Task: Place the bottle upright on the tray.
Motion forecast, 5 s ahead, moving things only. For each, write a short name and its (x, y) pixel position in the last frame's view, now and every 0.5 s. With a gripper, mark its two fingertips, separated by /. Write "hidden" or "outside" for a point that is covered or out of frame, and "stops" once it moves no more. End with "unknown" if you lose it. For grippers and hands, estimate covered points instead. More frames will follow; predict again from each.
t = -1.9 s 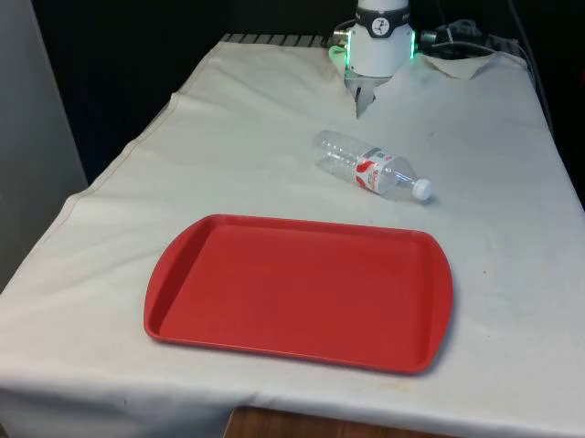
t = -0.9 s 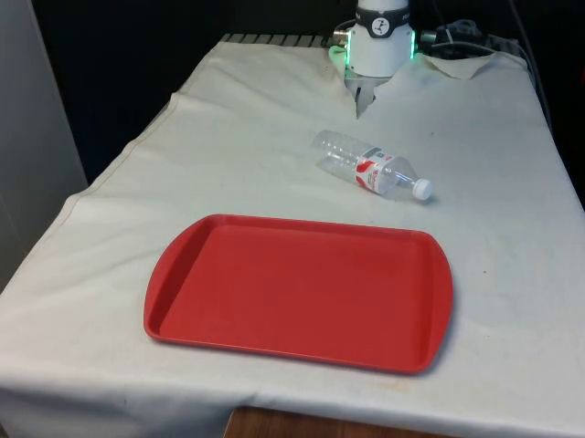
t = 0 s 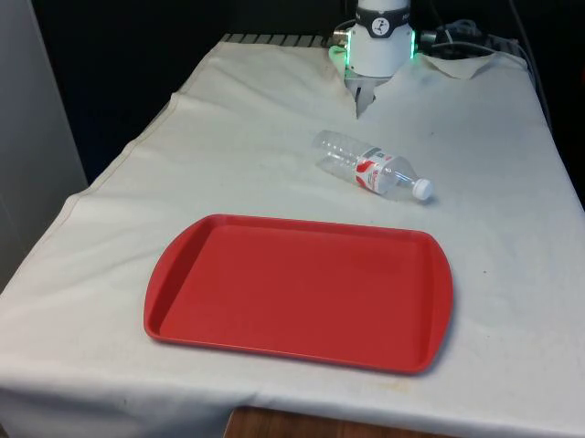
black two-finger gripper: (344, 20)/(413, 16) (346, 30)/(413, 26) (347, 43)/(412, 38) (349, 51)/(411, 45) (351, 59)/(411, 53) (353, 66)/(413, 61) (357, 76)/(413, 70) (358, 86)/(412, 80) (358, 97)/(409, 90) (358, 108)/(407, 101) (359, 119)/(406, 111)

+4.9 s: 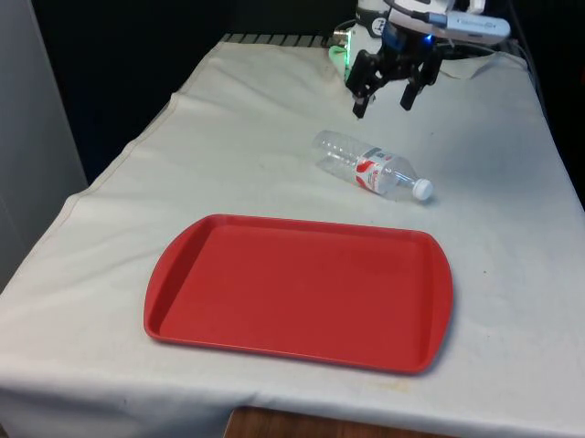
black two-finger gripper: (358, 117)/(406, 109) (361, 126)/(407, 117) (364, 134)/(408, 124) (367, 144)/(409, 132) (370, 154)/(412, 141) (372, 163)/(414, 148) (373, 168)/(414, 152) (371, 174)/(411, 157) (368, 181)/(405, 162) (364, 185)/(395, 163) (363, 183)/(390, 161)

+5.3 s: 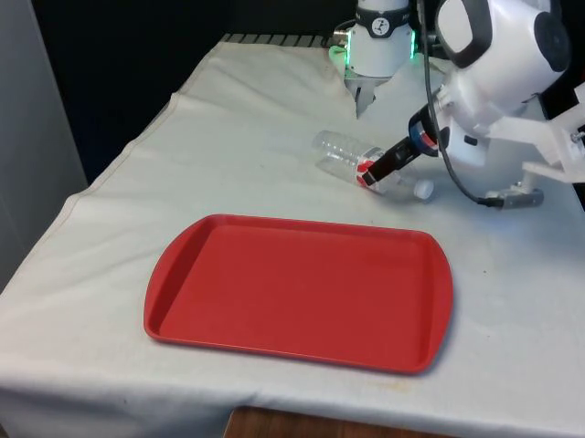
clear plastic bottle: (370, 167) (370, 167) (371, 166) (371, 162) (370, 157) (370, 133) (370, 116) (370, 111) (370, 115) (369, 124) (366, 132)
black two-finger gripper: (366, 183)/(389, 161) (372, 183)/(390, 162) (375, 184)/(390, 164) (379, 182)/(389, 167) (381, 172)/(390, 162) (381, 149)/(390, 140) (380, 132)/(390, 124) (380, 127)/(392, 119) (381, 128)/(395, 120) (380, 135)/(397, 126) (377, 142)/(397, 134)

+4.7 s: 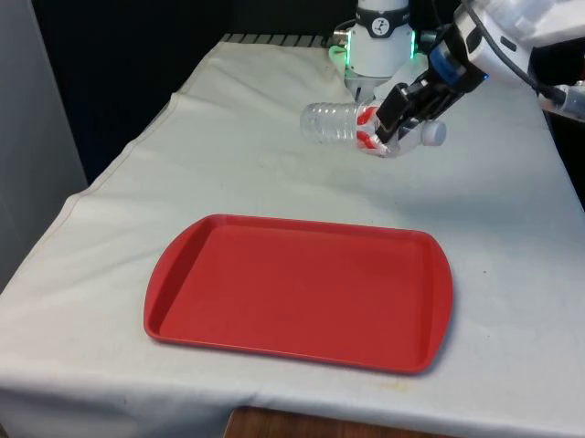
clear plastic bottle: (368, 129) (364, 134) (358, 138) (356, 143) (352, 151) (340, 158) (322, 164) (306, 172) (295, 183) (286, 193) (283, 200)
black two-finger gripper: (379, 140)/(398, 130) (376, 144)/(397, 136) (369, 146)/(392, 141) (366, 150)/(389, 146) (359, 156)/(384, 153) (346, 161)/(372, 159) (325, 165)/(353, 165) (308, 170)/(336, 171) (296, 177)/(325, 179) (285, 184)/(315, 186) (279, 189)/(310, 192)

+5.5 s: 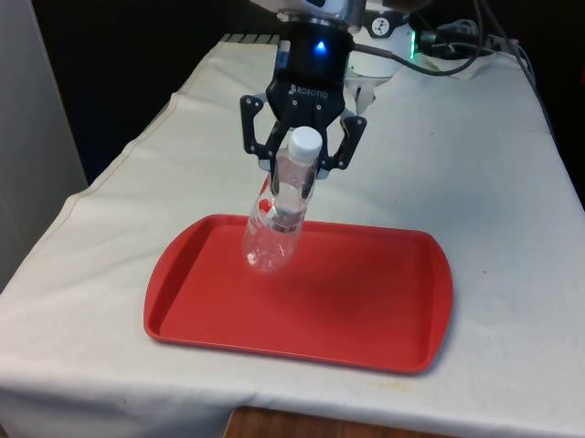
clear plastic bottle: (281, 206) (280, 212) (279, 219) (271, 229) (261, 240) (253, 243) (252, 241) (250, 240) (248, 236) stops
black two-finger gripper: (273, 193)/(304, 197) (271, 198)/(302, 201) (267, 204)/(298, 208) (256, 212)/(286, 217) (240, 222)/(272, 228) (231, 224)/(263, 230) (230, 221)/(261, 228) (228, 219)/(259, 226) (227, 213)/(257, 220) (224, 209)/(253, 218) (222, 210)/(251, 219)

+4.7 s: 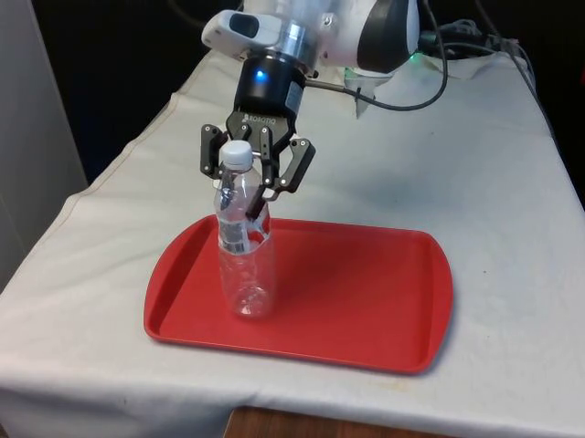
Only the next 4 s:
black two-finger gripper: (222, 209)/(251, 218) (222, 211)/(251, 220) (222, 212)/(251, 221) (209, 204)/(273, 218) (205, 202)/(278, 217) (201, 193)/(275, 207) (195, 175)/(271, 188) (188, 154)/(266, 166) (183, 140)/(263, 151)

